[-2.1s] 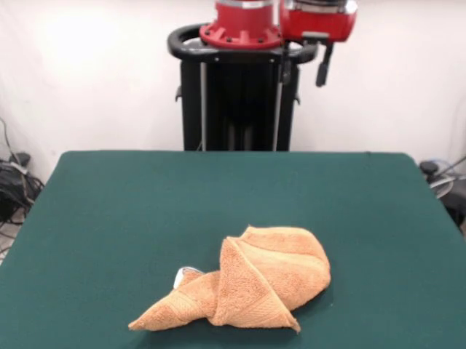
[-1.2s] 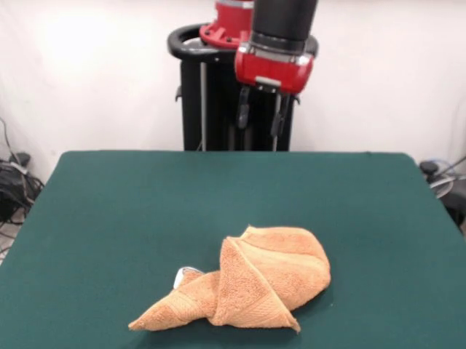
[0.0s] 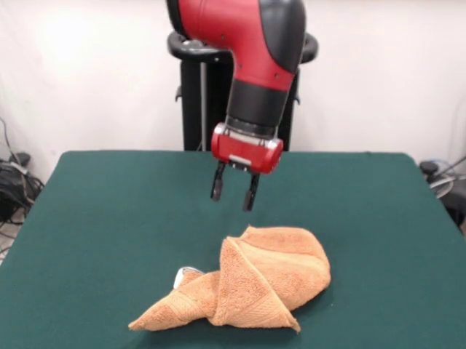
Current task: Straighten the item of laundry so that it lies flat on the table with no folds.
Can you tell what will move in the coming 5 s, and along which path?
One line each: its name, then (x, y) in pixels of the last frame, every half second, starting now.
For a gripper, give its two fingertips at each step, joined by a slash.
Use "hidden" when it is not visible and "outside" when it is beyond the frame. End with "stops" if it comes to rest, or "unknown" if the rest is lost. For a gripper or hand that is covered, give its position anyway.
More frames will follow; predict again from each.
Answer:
red two-finger gripper: (216, 200)/(247, 210) (231, 227)/(262, 236) (250, 242)/(281, 249) (259, 245)/(291, 253) (266, 242)/(298, 252) (245, 234)/(277, 246) (220, 233)/(252, 246) (214, 241)/(245, 253) (206, 251)/(232, 259) (212, 257)/(222, 261) (212, 258)/(222, 262)

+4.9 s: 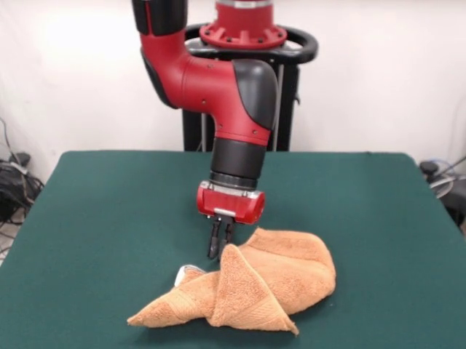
red two-finger gripper: (212, 258)/(222, 262) (212, 258)/(222, 262) (212, 258)/(222, 262) (212, 254)/(229, 257) (203, 247)/(240, 252) (208, 244)/(245, 249) (218, 228)/(255, 234) (240, 208)/(279, 214) (250, 198)/(290, 203) (238, 215)/(276, 222) (241, 228)/(278, 235)

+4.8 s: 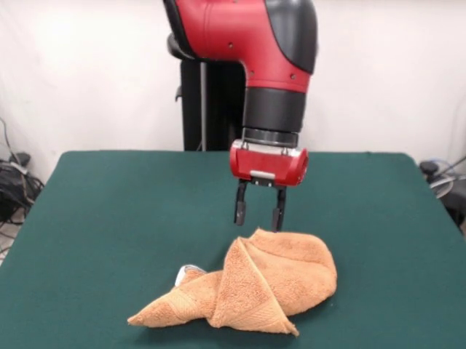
red two-finger gripper: (239, 225)/(276, 231) (246, 235)/(282, 242) (251, 243)/(285, 250) (249, 244)/(283, 252) (242, 241)/(277, 249) (233, 231)/(270, 240) (226, 222)/(264, 232) (209, 224)/(246, 234) (206, 234)/(241, 243) (210, 244)/(244, 252) (213, 249)/(246, 255)

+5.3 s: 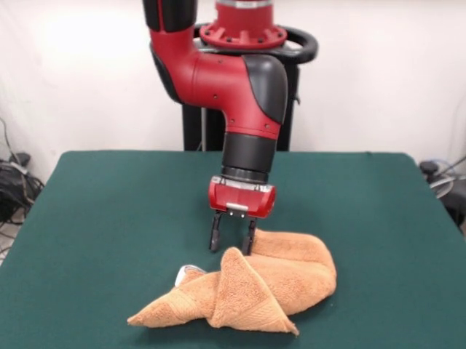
red two-finger gripper: (213, 251)/(246, 256) (221, 254)/(256, 260) (212, 255)/(248, 262) (210, 259)/(245, 265) (219, 265)/(238, 268) (224, 268)/(235, 270) (225, 263)/(236, 266) (227, 252)/(238, 255) (238, 220)/(250, 223) (248, 181)/(260, 183) (247, 152)/(259, 154)

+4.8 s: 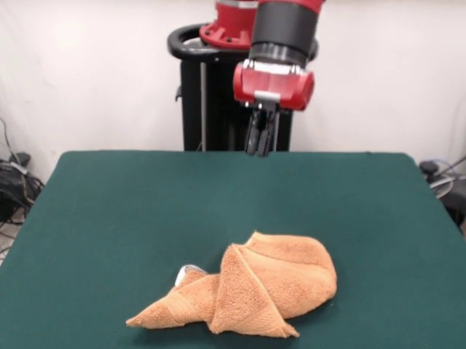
red two-finger gripper: (250, 154)/(262, 156) (242, 148)/(254, 150) (224, 161)/(261, 169) (221, 174)/(257, 182) (226, 199)/(261, 205) (245, 222)/(279, 225) (248, 234)/(282, 237) (248, 243)/(283, 246) (246, 249)/(282, 252) (238, 252)/(274, 255) (228, 252)/(264, 255)

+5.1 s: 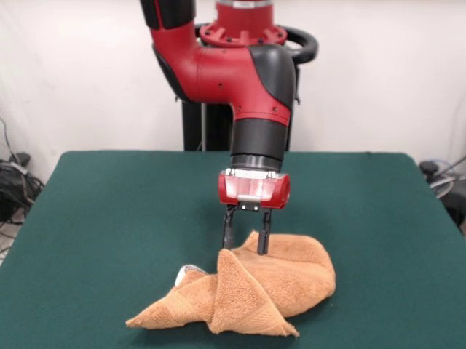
orange towel: (246, 289) (246, 289) (246, 289) (246, 289) (246, 289) (246, 289) (246, 290) (246, 291) (249, 301) (252, 319) (248, 331)
red two-finger gripper: (226, 252)/(262, 254) (226, 249)/(262, 252) (224, 247)/(260, 250) (221, 244)/(257, 248) (211, 239)/(247, 243) (207, 240)/(244, 243) (207, 248)/(243, 251) (208, 263)/(243, 265) (208, 279)/(244, 278) (206, 300)/(245, 296) (197, 318)/(239, 311)

